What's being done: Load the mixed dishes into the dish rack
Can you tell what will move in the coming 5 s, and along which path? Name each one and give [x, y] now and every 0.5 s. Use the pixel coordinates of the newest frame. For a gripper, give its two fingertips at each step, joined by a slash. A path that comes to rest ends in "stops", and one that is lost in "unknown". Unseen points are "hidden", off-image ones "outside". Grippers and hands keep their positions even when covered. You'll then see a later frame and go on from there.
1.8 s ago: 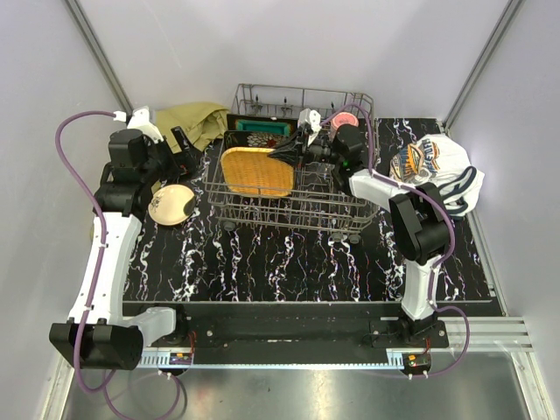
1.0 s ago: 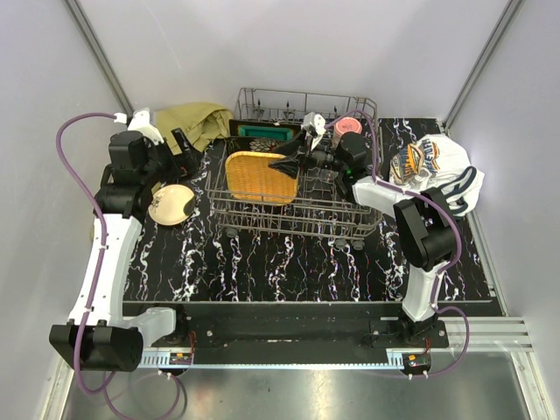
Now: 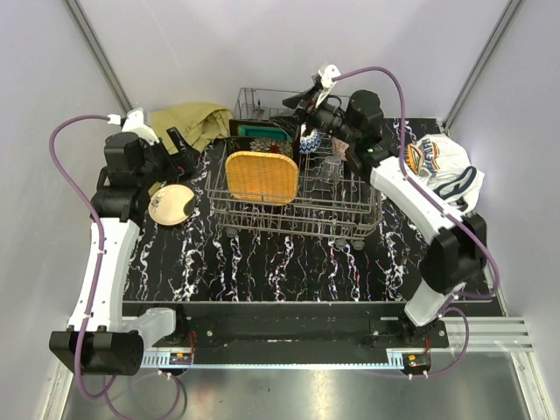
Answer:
cream plate with floral sprig and dark patch: [172, 205] [172, 205] [172, 205] [172, 205] [172, 205] [172, 204] [168, 196] [161, 182] [153, 168] [161, 156] [184, 146]
robot's left gripper: [168, 161]/[198, 152] [169, 195]/[191, 175] [177, 224]/[189, 199] [173, 231]/[180, 206] [176, 233]/[181, 212] [175, 229]/[179, 211] [177, 224]/[179, 217] [173, 215]/[173, 215] [155, 194]/[155, 194] [135, 178]/[135, 178] [173, 168]/[173, 168]
robot's right gripper: [270, 117]/[281, 103] [276, 183]/[294, 166] [309, 208]/[330, 197] [311, 211]/[333, 199] [311, 211]/[334, 199] [310, 211]/[333, 199] [311, 211]/[334, 198] [316, 210]/[339, 197] [324, 208]/[351, 198] [299, 201]/[327, 190] [254, 170]/[275, 154]

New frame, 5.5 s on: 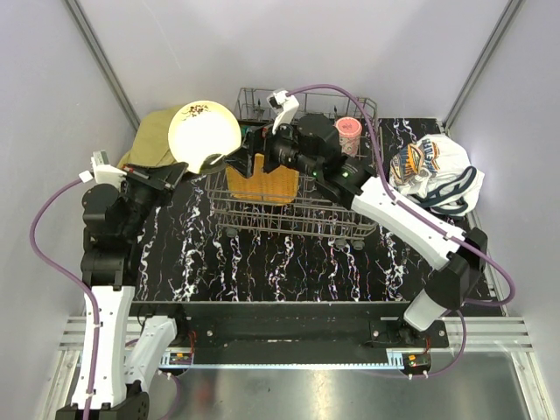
cream plate with floral sprig and dark patch: [205, 137] [209, 140] [217, 141] [249, 134] [301, 138] [317, 159] [306, 182] [277, 189] [264, 194] [262, 196] [259, 201]
robot's left gripper: [184, 163]/[184, 163] [190, 169]/[190, 169] [192, 167]/[192, 167] [192, 172]/[197, 153] [195, 174]/[201, 154] [197, 176]/[203, 156] [197, 176]/[203, 157] [195, 175]/[201, 154] [188, 175]/[193, 153] stops
robot's right gripper: [226, 158]/[249, 147] [232, 136]/[247, 131] [228, 139]/[230, 138] [276, 121]/[276, 121] [334, 117]/[334, 117] [336, 158]/[336, 158] [317, 171]/[317, 171] [290, 174]/[290, 174] [268, 181]/[268, 181] [268, 185]/[268, 185] [264, 188]/[264, 184]

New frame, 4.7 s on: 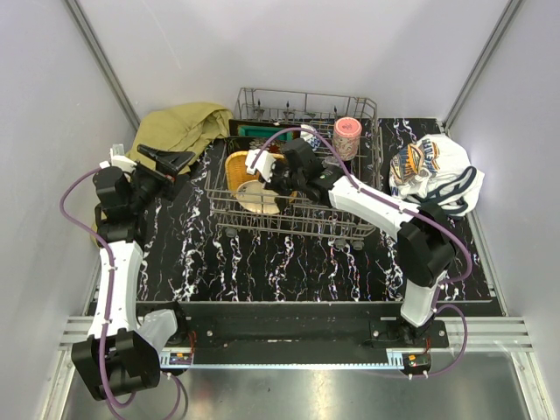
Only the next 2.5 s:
robot's left gripper: [186, 174]/[192, 153] [185, 173]/[190, 152] [186, 172]/[190, 151] [186, 172]/[190, 151] [180, 178]/[190, 158] [165, 199]/[184, 182]
robot's right gripper: [268, 185]/[268, 185] [264, 192]/[266, 187] [265, 192]/[268, 180] [260, 170]/[266, 155] [292, 148]/[320, 117] [384, 217]/[412, 205]

